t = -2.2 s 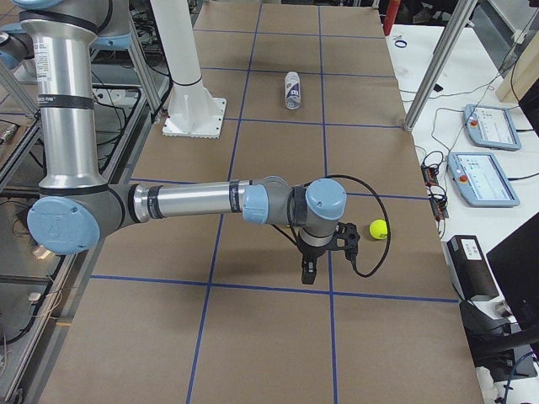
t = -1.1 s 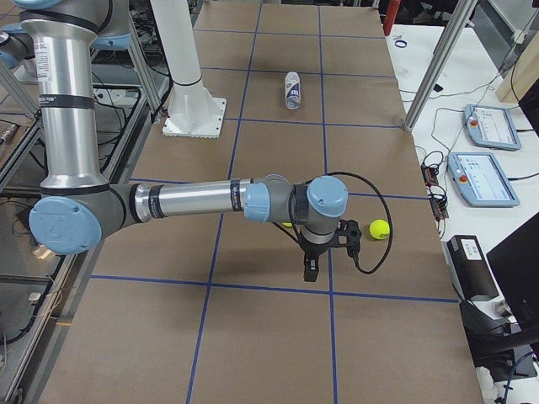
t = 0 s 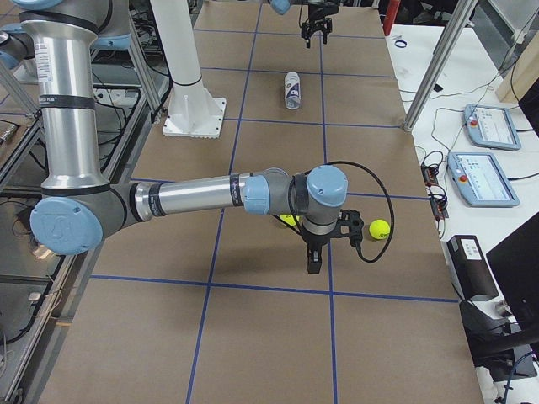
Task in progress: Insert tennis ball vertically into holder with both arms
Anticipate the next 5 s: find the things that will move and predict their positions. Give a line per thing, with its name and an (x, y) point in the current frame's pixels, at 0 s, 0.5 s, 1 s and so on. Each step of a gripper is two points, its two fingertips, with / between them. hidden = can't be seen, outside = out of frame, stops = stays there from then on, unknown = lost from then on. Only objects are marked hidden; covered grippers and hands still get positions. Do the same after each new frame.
clear tennis ball can: (292, 90) (292, 90) (292, 90) (292, 90) (292, 90) (292, 90) (295, 89) (298, 87) (303, 86) (312, 87) (322, 88)
robot's left gripper: (324, 45)/(309, 48) (310, 72)/(292, 77) (304, 85)/(287, 89) (304, 94)/(286, 98) (304, 96)/(287, 99) (302, 99)/(285, 102) (301, 102)/(284, 104) (303, 100)/(289, 103) (316, 89)/(302, 97) (333, 67)/(322, 77) (339, 60)/(332, 69)

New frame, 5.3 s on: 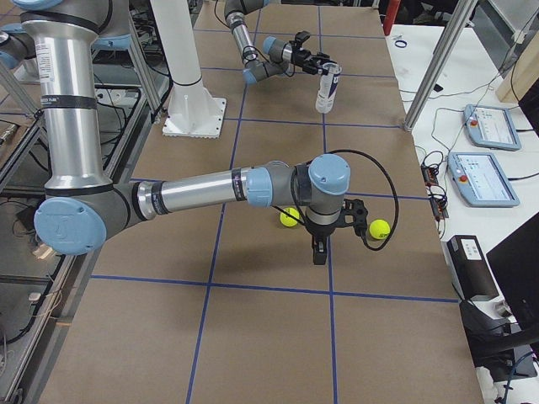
robot's left gripper: (336, 66)/(328, 73) (333, 72)/(326, 79) (332, 75)/(325, 83) (332, 73)/(323, 83) (334, 61)/(324, 70) (342, 33)/(333, 43) (348, 27)/(340, 37) (338, 28)/(332, 37) (322, 47)/(319, 55) (309, 62)/(305, 71) (308, 64)/(305, 73)
robot's right gripper: (315, 231)/(317, 260) (315, 232)/(317, 261) (315, 232)/(317, 261) (315, 232)/(317, 261) (316, 232)/(318, 260) (321, 229)/(324, 258) (321, 225)/(324, 253) (317, 225)/(319, 254) (316, 221)/(314, 249) (310, 208)/(308, 233) (301, 197)/(300, 219)

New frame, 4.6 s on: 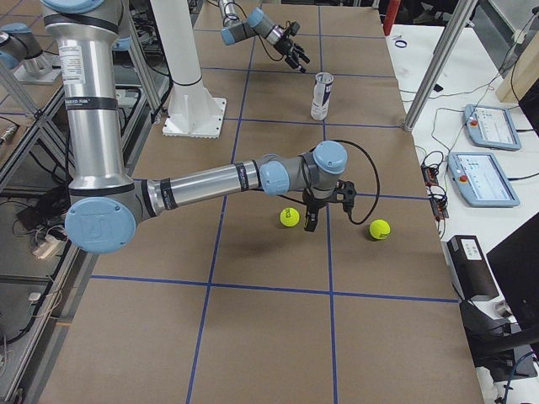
yellow tennis ball: (289, 217) (289, 217) (289, 217) (289, 217) (290, 215) (300, 197) (311, 179) (321, 161) (329, 137) (334, 120) (335, 114)
robot's left gripper: (309, 63)/(305, 72) (308, 64)/(304, 73) (309, 64)/(305, 73) (309, 63)/(305, 73) (309, 63)/(305, 72) (309, 63)/(305, 72) (304, 70)/(299, 80) (301, 84)/(296, 94) (304, 92)/(300, 102) (313, 90)/(309, 102) (321, 89)/(317, 101)
robot's right gripper: (309, 204)/(307, 229) (300, 197)/(299, 219) (295, 201)/(294, 221) (290, 207)/(290, 227) (286, 210)/(286, 229) (291, 206)/(291, 220) (302, 186)/(303, 200) (318, 154)/(318, 169) (327, 127)/(327, 142) (331, 115)/(330, 129) (331, 110)/(331, 124)

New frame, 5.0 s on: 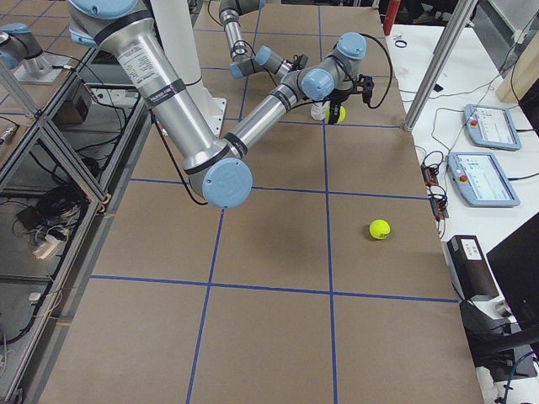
yellow tennis ball: (335, 114) (337, 106) (339, 98) (339, 90) (337, 80) (336, 71) (332, 75) (328, 80) (328, 85) (328, 89) (329, 89)
robot's left gripper: (321, 89)/(317, 101) (324, 94)/(320, 107) (324, 96)/(320, 108) (324, 99)/(320, 109) (324, 101)/(321, 109) (325, 100)/(322, 108) (326, 99)/(323, 107) (327, 99)/(324, 107) (327, 99)/(324, 107) (329, 97)/(326, 106) (331, 96)/(328, 104)
robot's right gripper: (331, 110)/(331, 123) (331, 105)/(330, 119) (335, 94)/(334, 108) (338, 80)/(336, 93) (341, 66)/(339, 78) (334, 68)/(332, 80) (329, 69)/(328, 81) (327, 68)/(325, 84) (326, 66)/(324, 82) (342, 79)/(341, 96) (368, 137)/(376, 154)

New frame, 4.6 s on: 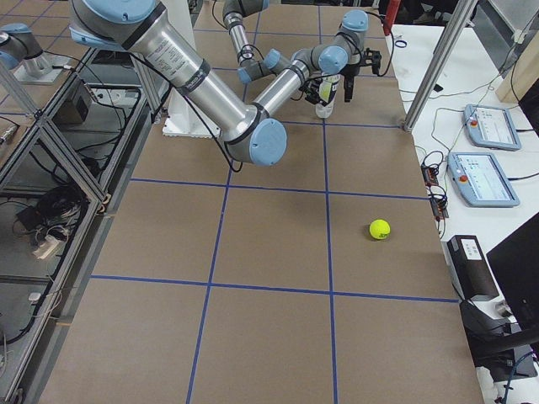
yellow tennis ball: (379, 229) (379, 229) (379, 229) (379, 229) (379, 229) (379, 231) (376, 183) (372, 136) (369, 88) (354, 72) (339, 58)
robot's right gripper: (347, 86)/(347, 103) (372, 148)/(381, 165) (385, 199)/(398, 217) (382, 211)/(396, 229) (377, 220)/(392, 237) (374, 225)/(388, 241) (376, 223)/(386, 235) (385, 164)/(392, 178) (369, 84)/(370, 99) (349, 51)/(349, 66) (337, 53)/(337, 67)

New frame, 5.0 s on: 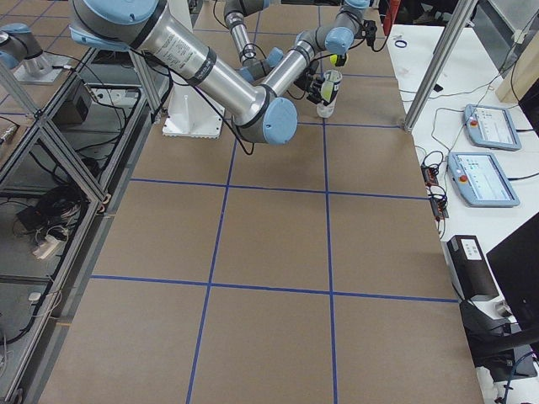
yellow tennis ball: (328, 90) (328, 90) (328, 91) (327, 94) (324, 109) stops
yellow tennis ball: (339, 58) (336, 65) (334, 72) (331, 81) (326, 94) stops
robot's left gripper: (331, 97)/(327, 105) (331, 97)/(327, 105) (330, 97)/(327, 105) (330, 96)/(327, 105) (329, 94)/(325, 106) (329, 94)/(325, 106) (328, 94)/(324, 106) (319, 95)/(313, 107) (304, 89)/(297, 101) (308, 64)/(300, 76) (333, 35)/(329, 49)
robot's right gripper: (336, 54)/(336, 67) (332, 61)/(332, 74) (333, 61)/(332, 76) (334, 58)/(333, 75) (334, 56)/(332, 74) (333, 56)/(332, 74) (333, 54)/(332, 72) (340, 45)/(338, 65) (350, 41)/(348, 61) (361, 70)/(360, 92) (364, 127)/(367, 150)

